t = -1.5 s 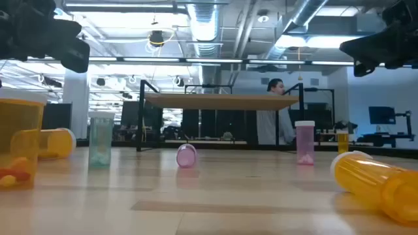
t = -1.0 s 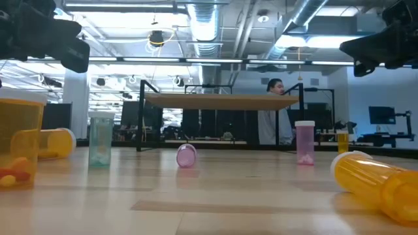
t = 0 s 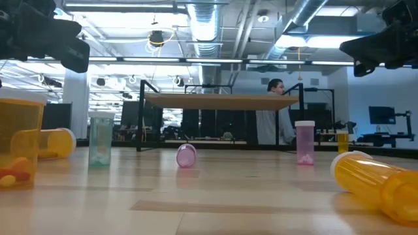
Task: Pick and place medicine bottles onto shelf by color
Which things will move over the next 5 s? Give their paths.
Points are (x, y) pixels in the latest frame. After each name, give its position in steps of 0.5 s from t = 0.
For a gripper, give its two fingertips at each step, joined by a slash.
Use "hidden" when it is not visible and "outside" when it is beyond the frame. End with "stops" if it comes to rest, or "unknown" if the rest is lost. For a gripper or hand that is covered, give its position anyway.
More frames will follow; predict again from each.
robot's left gripper: (77, 29)/(77, 29) (77, 29)/(77, 29) (77, 29)/(77, 29) (77, 29)/(77, 29) (77, 29)/(77, 29) (77, 29)/(77, 29) (77, 29)/(77, 29) (77, 29)/(77, 29) (77, 29)/(77, 29) (90, 30)/(90, 30) (103, 24)/(103, 24)

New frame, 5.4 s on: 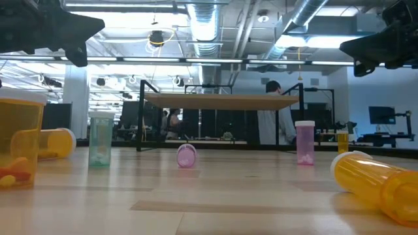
robot's left gripper: (104, 26)/(104, 26) (104, 31)/(104, 31) (107, 33)/(107, 33) (115, 37)/(115, 37) (114, 55)/(114, 55) (108, 83)/(108, 83) (115, 98)/(115, 97) (111, 98)/(111, 97) (106, 101)/(108, 100) (103, 116)/(102, 115) (110, 116)/(109, 115)

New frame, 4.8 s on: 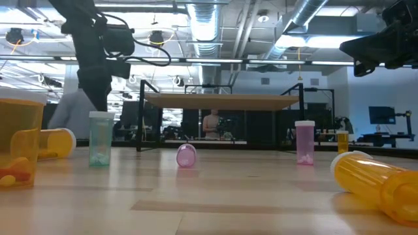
small orange pill bottle: (102, 139) (102, 139) (102, 139) (102, 139) (102, 139) (102, 136) (102, 134) (111, 100) (128, 71) (149, 62) (162, 73)
robot's left gripper: (106, 117)/(105, 116) (108, 120)/(107, 118) (107, 126)/(106, 125) (105, 126)/(106, 125) (104, 126)/(106, 126) (104, 126)/(106, 126) (104, 119)/(106, 118) (113, 89)/(116, 86) (126, 62)/(130, 59) (149, 55)/(153, 52) (171, 71)/(175, 69)

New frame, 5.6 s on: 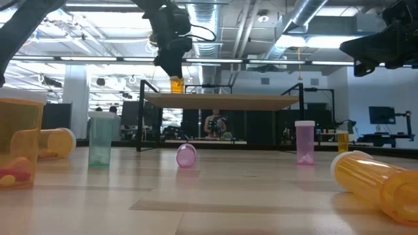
robot's left gripper: (176, 82)/(180, 79) (175, 87)/(180, 84) (170, 86)/(175, 83) (167, 62)/(171, 58) (168, 5)/outside (166, 23)/(167, 11) (168, 46)/(168, 35) (171, 40)/(170, 25) (174, 30)/(170, 10) (171, 25)/(165, 4) (172, 29)/(168, 9)
robot's right gripper: (342, 50)/(340, 51) (342, 50)/(340, 51) (342, 50)/(340, 51) (342, 50)/(340, 51) (342, 50)/(340, 51) (342, 50)/(340, 51) (342, 50)/(340, 51) (342, 50)/(340, 51) (342, 50)/(340, 51) (346, 4)/(344, 6) (334, 2)/(333, 5)

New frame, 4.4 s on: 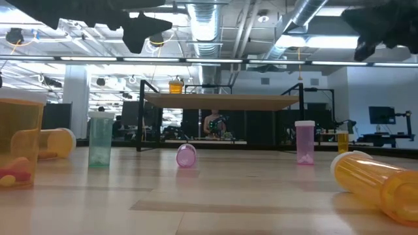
pink pill bottle: (305, 142) (305, 142) (305, 142) (305, 142) (305, 142) (305, 142) (251, 157) (233, 166) (234, 165) (231, 165) (230, 164)
robot's left gripper: (172, 24)/(165, 3) (172, 27)/(166, 6) (171, 31)/(167, 10) (166, 41)/(162, 22) (162, 50)/(160, 35) (161, 51)/(159, 36) (161, 52)/(159, 37) (163, 32)/(159, 12) (173, 26)/(169, 4) (178, 39)/(176, 22) (177, 42)/(175, 25)
robot's right gripper: (344, 13)/(342, 15) (340, 0)/(338, 3) (316, 1)/(315, 3) (298, 29)/(296, 36) (294, 59)/(286, 70) (311, 120)/(301, 123) (310, 124)/(301, 128) (303, 91)/(294, 100) (287, 56)/(273, 69) (261, 98)/(244, 107) (252, 142)/(232, 143)

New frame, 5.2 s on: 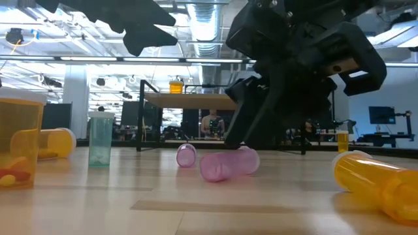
pink pill bottle: (229, 164) (232, 164) (235, 163) (234, 163) (233, 163) (234, 163) (243, 131) (248, 99) (243, 83) (235, 67) (236, 68)
robot's left gripper: (177, 42)/(175, 24) (177, 42)/(175, 25) (177, 42)/(175, 26) (177, 43)/(176, 27) (177, 43)/(176, 27) (177, 43)/(176, 27) (176, 45)/(174, 29) (181, 47)/(179, 29) (212, 54)/(213, 39) (228, 72)/(235, 67) (227, 73)/(232, 70)
robot's right gripper: (248, 141)/(228, 143) (258, 151)/(237, 152) (267, 156)/(244, 157) (266, 155)/(243, 156) (264, 155)/(245, 156) (261, 156)/(249, 156) (266, 127)/(257, 130) (264, 91)/(258, 94) (257, 76)/(253, 77) (250, 58)/(247, 60) (249, 58)/(247, 60)

